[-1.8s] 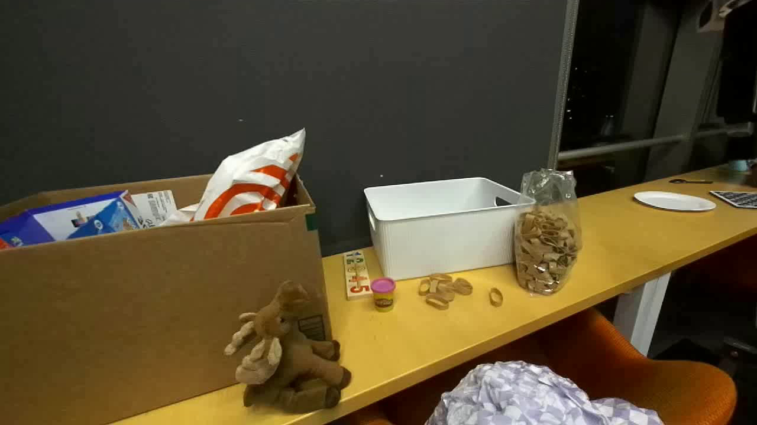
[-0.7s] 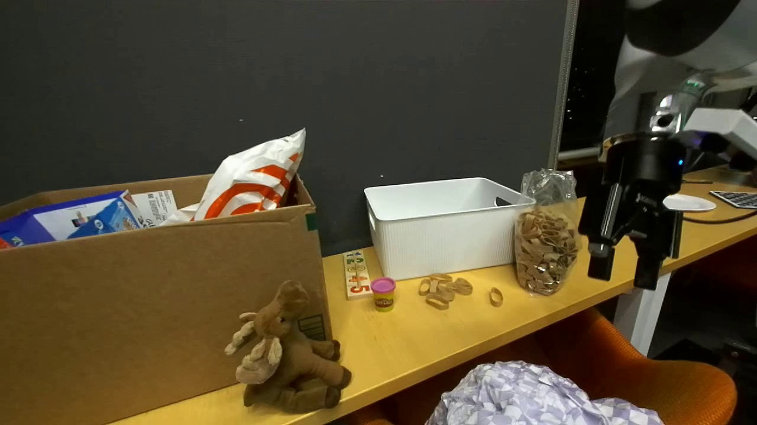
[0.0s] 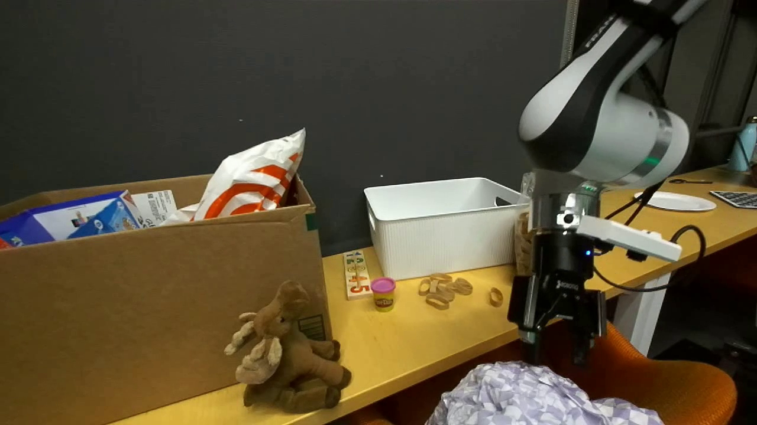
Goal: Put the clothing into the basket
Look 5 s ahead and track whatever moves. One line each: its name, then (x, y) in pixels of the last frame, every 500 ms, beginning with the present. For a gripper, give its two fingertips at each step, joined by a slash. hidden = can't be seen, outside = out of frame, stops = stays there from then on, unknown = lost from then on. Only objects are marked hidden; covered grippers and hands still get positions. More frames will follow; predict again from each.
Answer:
purple checkered garment: (532, 404) (527, 405) (521, 403) (499, 356) (466, 277) (449, 210) (467, 172) (486, 135) (484, 164) (473, 221) (473, 221)
gripper: (581, 366)/(536, 364) (539, 406)/(507, 407) (515, 406)/(509, 406) (485, 336)/(480, 335) (457, 204)/(453, 203) (412, 155)/(407, 155) (394, 107)/(389, 106) (472, 67)/(469, 66) (482, 84)/(470, 86) (449, 114)/(419, 117) (458, 141)/(421, 142)

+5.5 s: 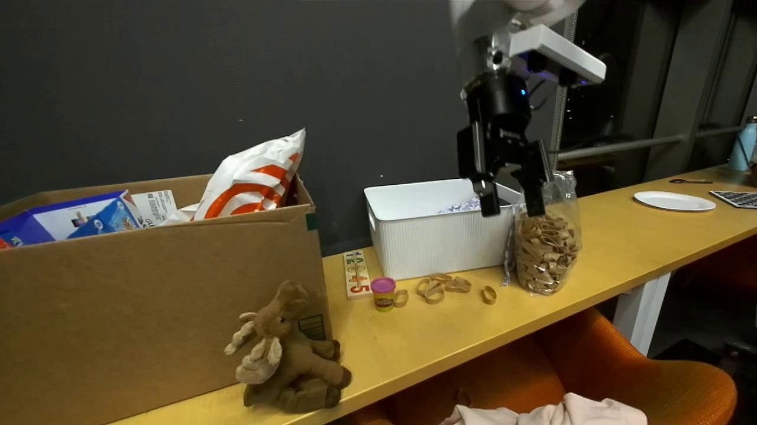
light pink garment: (554, 414) (554, 414) (554, 415) (541, 395) (520, 360) (449, 286) (454, 237) (463, 190) (468, 198) (473, 210) (477, 219)
gripper: (536, 215)/(495, 216) (616, 369)/(573, 387) outside outside (509, 321)/(509, 321) (448, 208)/(448, 208) (462, 99)/(462, 99) (479, 119)/(479, 119) (499, 129)/(499, 129) (468, 123)/(468, 123) (447, 181)/(445, 182)

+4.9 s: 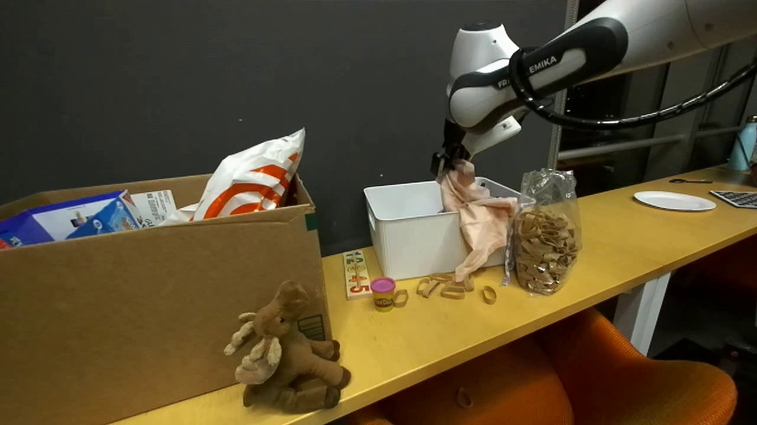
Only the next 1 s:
gripper: (453, 173)/(453, 173) (426, 148)/(412, 152) (434, 87)/(398, 92)

